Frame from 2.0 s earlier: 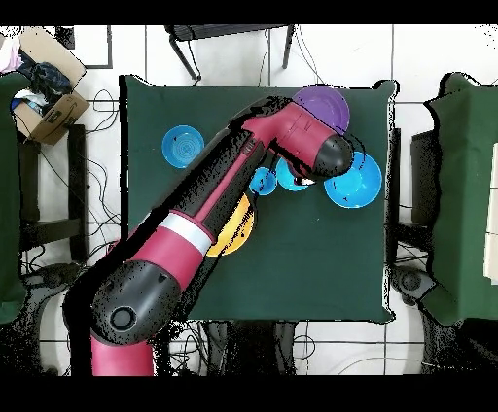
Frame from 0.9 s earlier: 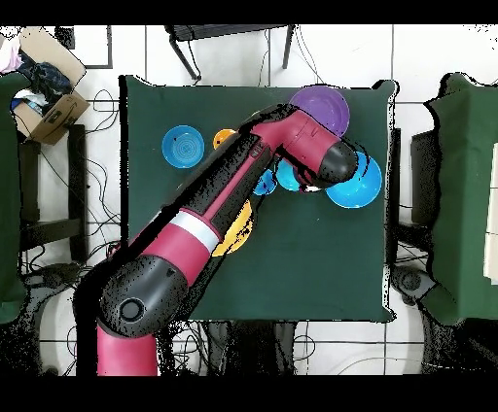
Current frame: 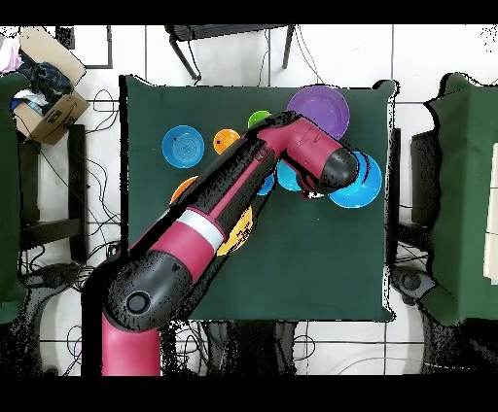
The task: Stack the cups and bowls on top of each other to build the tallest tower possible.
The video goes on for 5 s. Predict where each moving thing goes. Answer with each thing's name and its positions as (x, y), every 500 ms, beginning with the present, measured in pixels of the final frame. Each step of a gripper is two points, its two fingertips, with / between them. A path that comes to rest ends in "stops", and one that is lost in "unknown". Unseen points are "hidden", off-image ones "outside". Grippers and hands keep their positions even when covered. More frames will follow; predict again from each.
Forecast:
light blue cup: (295, 172) (295, 172) (295, 172) (295, 172) (295, 173) (297, 170) (297, 171) hidden hidden (248, 177) (224, 179)
gripper: (303, 189)/(301, 174) (302, 194)/(301, 180) (303, 196)/(301, 181) (303, 193)/(302, 179) (301, 194)/(300, 181) (300, 184)/(300, 183) (302, 187)/(302, 187) (296, 201)/(296, 201) (274, 207)/(274, 207) (244, 200)/(244, 200) (223, 203)/(223, 203)

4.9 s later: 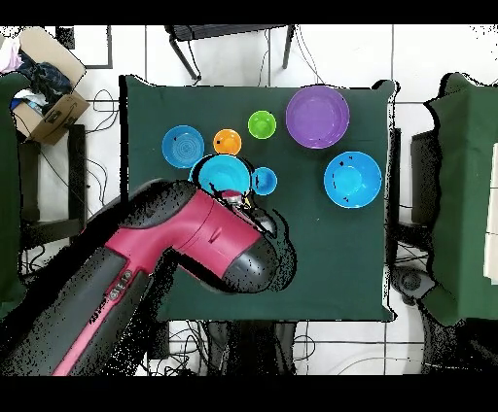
light blue cup: (224, 178) (227, 181) (233, 182) (239, 180) (241, 180) (239, 183) (238, 187) (234, 194) (232, 201) (228, 210) (224, 216)
gripper: (224, 203)/(224, 203) (223, 207)/(223, 207) (228, 202)/(228, 202) (233, 200)/(233, 200) (231, 199)/(231, 199) (230, 203)/(230, 203) (230, 205)/(230, 205) (226, 214)/(226, 214) (224, 221)/(224, 221) (226, 225)/(226, 225) (222, 232)/(226, 217)

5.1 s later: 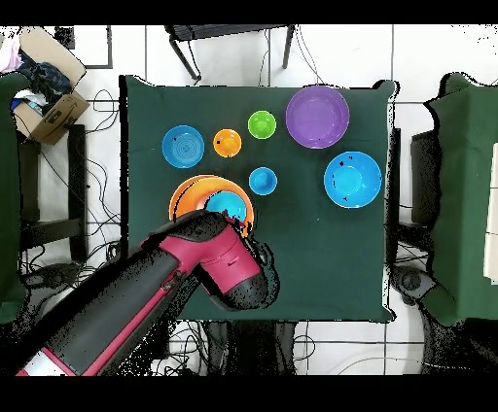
gripper: (222, 231)/(225, 217) (215, 232)/(218, 217) (220, 231)/(223, 216) (268, 219)/(272, 203) (303, 191)/(308, 174) (311, 167)/(315, 150) (316, 155)/(318, 139) (334, 154)/(335, 138) (342, 162)/(343, 146) (340, 176)/(340, 160) (344, 186)/(344, 170)

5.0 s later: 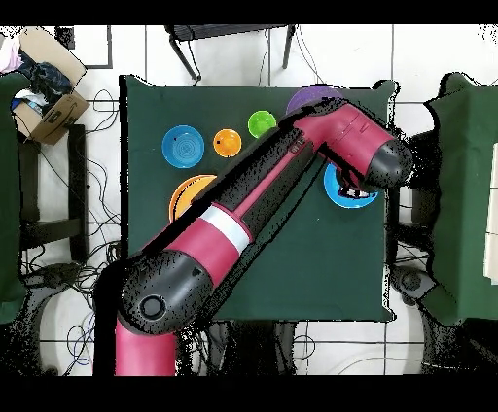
gripper: (344, 187)/(345, 171) (346, 193)/(347, 177) (346, 197)/(347, 181) (343, 197)/(345, 181) (336, 196)/(339, 181) (338, 201)/(341, 186) (338, 205)/(340, 191) (336, 208)/(339, 195) (336, 209)/(339, 195) (337, 208)/(339, 194) (343, 207)/(346, 193)

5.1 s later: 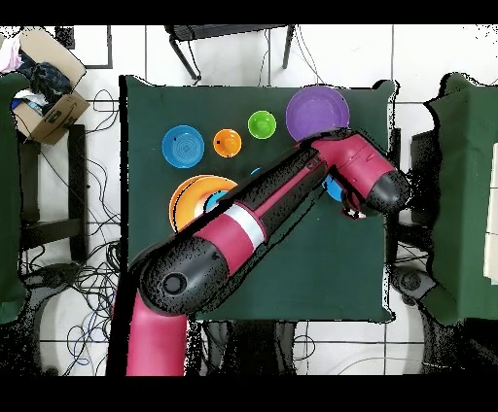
gripper: (346, 206)/(348, 192) (349, 203)/(352, 188) (350, 205)/(353, 190) (349, 207)/(352, 192) (347, 207)/(350, 192) (340, 206)/(344, 192) (338, 209)/(341, 195) (337, 212)/(341, 198) (337, 213)/(341, 200) (336, 212)/(340, 198) (334, 211)/(337, 198)

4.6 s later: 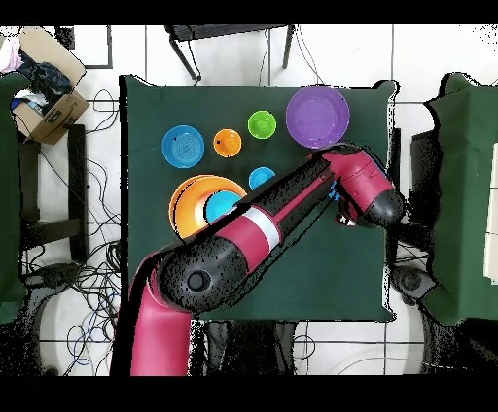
large blue bowl: (355, 178) (356, 179) (356, 178) (349, 165) (346, 160) (340, 167) (321, 177) (288, 183) (256, 188) (242, 192) (245, 197)
gripper: (335, 212)/(339, 198) (334, 211)/(338, 198) (338, 203)/(341, 195) (341, 189)/(341, 189) (334, 184)/(334, 184) (326, 194)/(326, 194) (300, 203)/(300, 203) (266, 206)/(266, 206) (236, 209)/(236, 209) (221, 209)/(221, 209) (226, 210)/(226, 210)

